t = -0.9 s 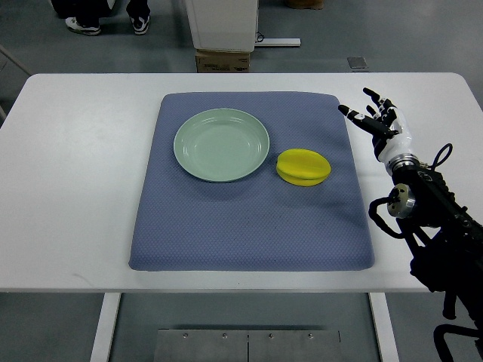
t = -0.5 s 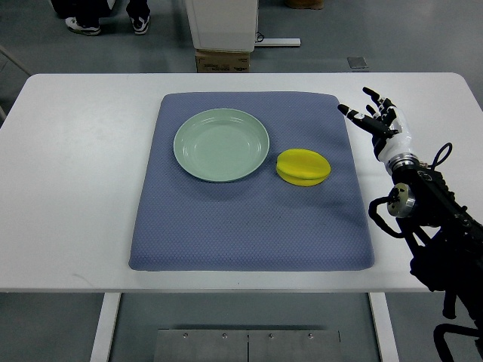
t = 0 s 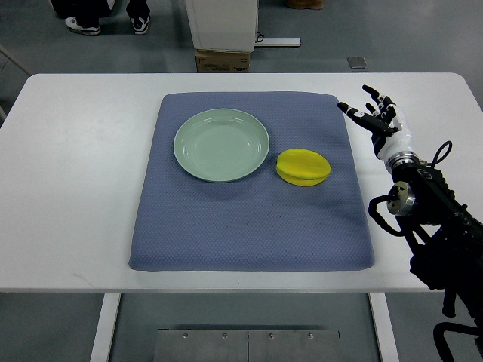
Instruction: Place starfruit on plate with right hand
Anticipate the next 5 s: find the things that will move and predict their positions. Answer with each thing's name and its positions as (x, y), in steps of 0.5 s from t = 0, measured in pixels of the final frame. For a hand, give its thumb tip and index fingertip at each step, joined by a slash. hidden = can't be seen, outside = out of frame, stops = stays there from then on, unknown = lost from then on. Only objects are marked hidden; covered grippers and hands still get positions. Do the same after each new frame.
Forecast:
black and white robot hand: (339, 105)/(364, 87) (337, 100)/(362, 82) (325, 99)/(348, 76) (312, 99)/(333, 70) (313, 130)/(321, 89) (301, 158)/(299, 114) (288, 178)/(279, 134) (293, 182)/(285, 140) (296, 178)/(289, 140) (297, 178)/(290, 144) (296, 176)/(290, 146)

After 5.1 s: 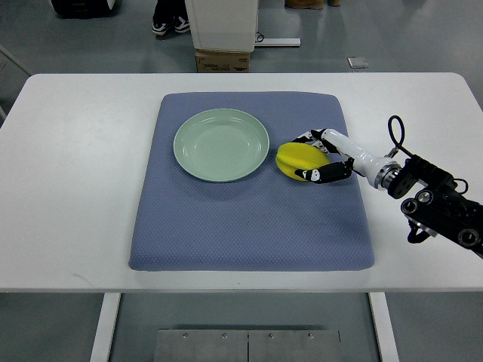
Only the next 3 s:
yellow starfruit: (303, 161) (289, 118) (241, 112) (238, 127) (235, 143) (234, 153) (236, 156)
black and white robot hand: (295, 173)/(290, 145) (282, 129)/(278, 100) (233, 121)/(229, 93) (230, 137)/(225, 109) (227, 153)/(221, 125) (227, 160)/(220, 131) (228, 145)/(224, 107)

